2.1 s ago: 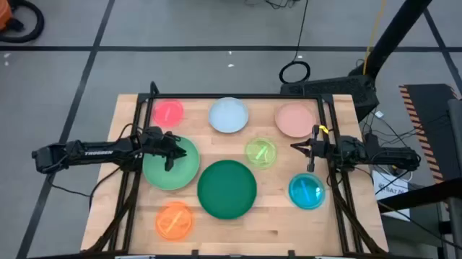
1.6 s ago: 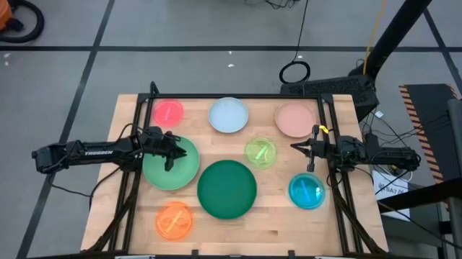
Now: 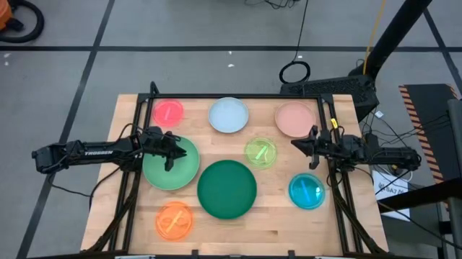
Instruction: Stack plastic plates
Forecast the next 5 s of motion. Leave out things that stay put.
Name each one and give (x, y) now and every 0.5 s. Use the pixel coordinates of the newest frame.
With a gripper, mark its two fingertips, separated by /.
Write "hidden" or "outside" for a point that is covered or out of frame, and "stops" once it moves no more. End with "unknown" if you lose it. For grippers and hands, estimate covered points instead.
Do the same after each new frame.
robot's left gripper: (187, 153)/(187, 156) (196, 141)/(196, 144) (195, 145)/(194, 149) (191, 152)/(189, 157) (180, 146)/(178, 150) stops
robot's right gripper: (291, 142)/(291, 142) (286, 137)/(286, 137) (269, 138)/(269, 138) (246, 148)/(246, 147) (237, 163)/(237, 163) (258, 178)/(258, 178) (254, 185)/(254, 185) (238, 183)/(238, 183) (255, 174)/(255, 173) (244, 174)/(244, 174) (247, 179)/(254, 176)

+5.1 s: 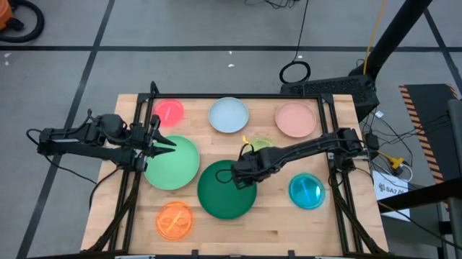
dark green plate: (227, 189) (227, 189) (227, 189) (227, 189) (225, 191) (225, 184) (212, 174) (193, 164) (178, 154) stops
robot's left gripper: (177, 146)/(176, 151) (177, 147)/(176, 151) (177, 147)/(176, 151) (177, 147)/(176, 151) (177, 147)/(176, 151) (177, 146)/(176, 151) (176, 145)/(175, 149) (166, 147)/(164, 152) (160, 151)/(158, 155) stops
robot's right gripper: (250, 181)/(257, 177) (254, 183)/(261, 180) (250, 184)/(257, 181) (251, 181)/(254, 179) (252, 180)/(252, 180) (251, 172)/(251, 172) (238, 158)/(238, 158) (216, 148)/(216, 148) (201, 137)/(201, 137) stops

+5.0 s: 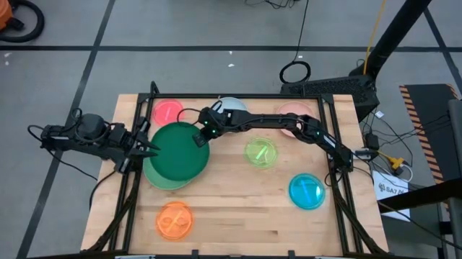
dark green plate: (179, 152) (176, 156) (170, 163) stops
robot's left gripper: (161, 151)/(158, 156) (161, 151)/(159, 156) (180, 152)/(179, 157) (205, 138)/(206, 142) (218, 117)/(219, 120) (228, 123)/(229, 126) (229, 130)/(230, 133) (227, 128)/(228, 133) (230, 128)/(232, 137) (229, 130)/(231, 137) (230, 133)/(231, 135)
robot's right gripper: (201, 135)/(201, 134) (198, 135)/(202, 132) (222, 134)/(224, 127) (243, 133)/(244, 126) (260, 128)/(261, 120) (260, 134)/(259, 126) (270, 136)/(270, 128) (273, 138)/(273, 130) stops

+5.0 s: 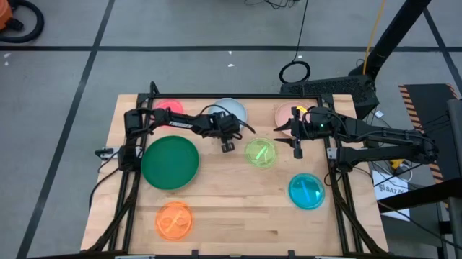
light blue plate: (227, 116) (226, 120) (224, 122) (212, 129) (201, 135) (184, 140) (173, 149) (170, 154) stops
robot's left gripper: (230, 133)/(231, 135) (232, 134)/(232, 135) (227, 139)/(227, 140) (215, 146)/(215, 147) (203, 155)/(203, 156) (189, 156)/(189, 157) (180, 169)/(180, 169) (174, 171)/(174, 172) (174, 172)/(174, 173) (174, 172)/(175, 177) (180, 169)/(180, 174)

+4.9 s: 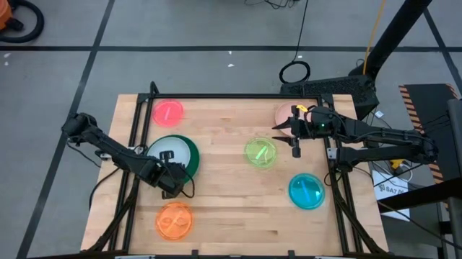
pale pink plate: (296, 119) (296, 119) (296, 119) (296, 119) (296, 119) (296, 119) (296, 119) (296, 119) (296, 119) (292, 115) (288, 111)
robot's left gripper: (177, 171)/(178, 177) (187, 156)/(187, 162) (185, 153)/(185, 159) (185, 152)/(185, 158) (180, 133)/(183, 138) (178, 126)/(181, 131) stops
robot's right gripper: (272, 137)/(272, 129) (266, 130)/(267, 123) (268, 147)/(271, 142) (272, 149)/(275, 144) (270, 161)/(273, 157) (269, 152)/(273, 148) (275, 132)/(280, 128) (272, 126)/(278, 123) (272, 126)/(277, 123) (275, 123)/(276, 123) (274, 122)/(274, 122)

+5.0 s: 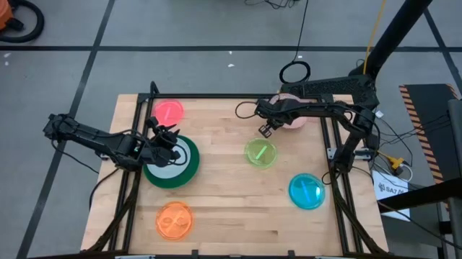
pale pink plate: (288, 111) (263, 109) (230, 114) (201, 127) (184, 144) (179, 155) (178, 156) (177, 156) (176, 155) (169, 157) (167, 157)
robot's left gripper: (177, 124)/(180, 129) (177, 124)/(180, 129) (171, 117)/(175, 122) (160, 110)/(165, 114) (160, 110)/(165, 114) (160, 110)/(165, 114) (160, 110)/(165, 115) (160, 111)/(165, 115) (160, 111)/(165, 115) (161, 112)/(166, 117) (169, 124)/(173, 129)
robot's right gripper: (274, 122)/(274, 122) (259, 128)/(259, 128) (232, 135)/(232, 135) (211, 145)/(210, 145) (198, 158)/(198, 158) (197, 169)/(197, 169) (197, 169)/(196, 169) (197, 166)/(197, 165) (197, 166)/(194, 163) (196, 162)/(192, 158) (216, 147)/(214, 142)

